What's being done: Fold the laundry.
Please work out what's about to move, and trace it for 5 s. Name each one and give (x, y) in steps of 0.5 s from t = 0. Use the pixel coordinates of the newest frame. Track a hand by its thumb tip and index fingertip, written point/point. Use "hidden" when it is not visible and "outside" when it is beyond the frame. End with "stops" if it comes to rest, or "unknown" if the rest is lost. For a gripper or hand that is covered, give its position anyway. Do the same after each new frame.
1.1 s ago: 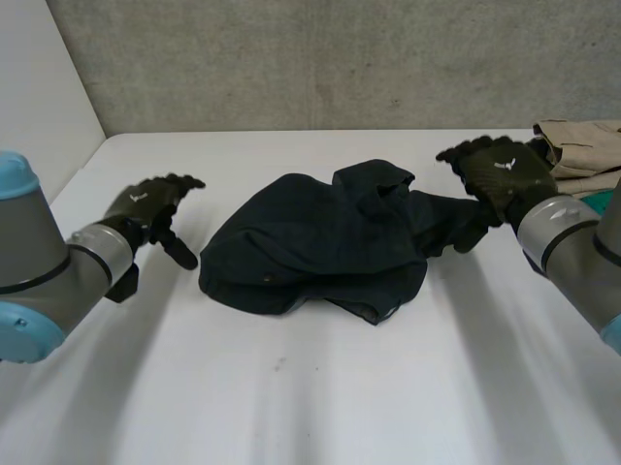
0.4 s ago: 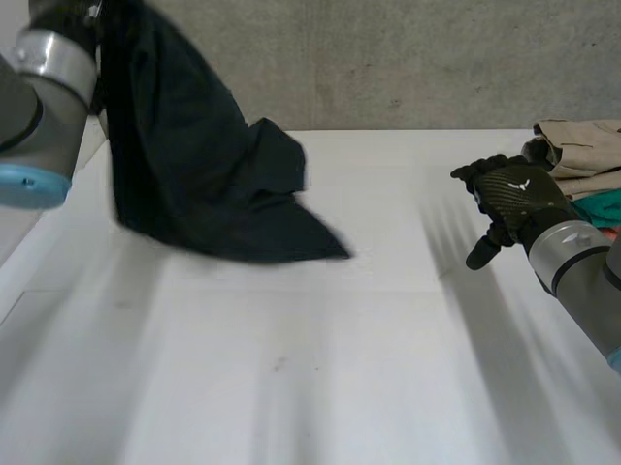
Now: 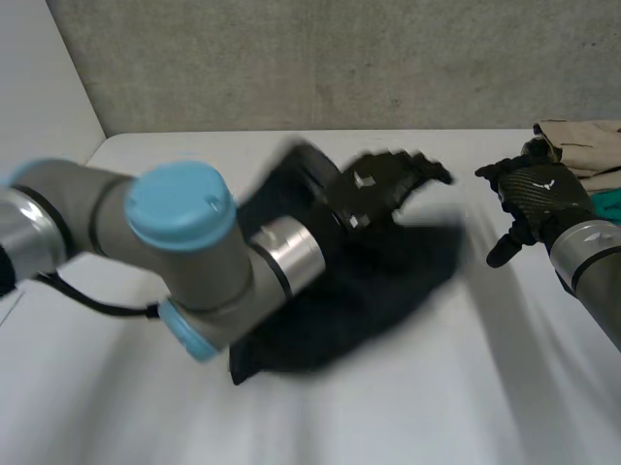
dark green shorts: (325, 269) (340, 298) (340, 298) (332, 250) (337, 158) (345, 247) (348, 248) (351, 250) (350, 236) (335, 253) (323, 169)
left robot hand: (396, 232)/(450, 180) (303, 257)/(330, 160) (231, 380)/(250, 316) (229, 332)/(243, 276) outside (215, 99)/(188, 22) (246, 203)/(238, 133) (277, 308)/(289, 243) (269, 284)/(282, 227) (224, 241)/(229, 191) (202, 139)/(203, 98)
right robot hand: (491, 263)/(476, 172) (485, 280)/(463, 203) (468, 339)/(443, 298) (468, 308)/(445, 276) outside (451, 146)/(457, 54) (457, 218)/(449, 146) (463, 291)/(442, 238) (475, 273)/(454, 236) (473, 222)/(452, 189) (450, 131)/(437, 93)

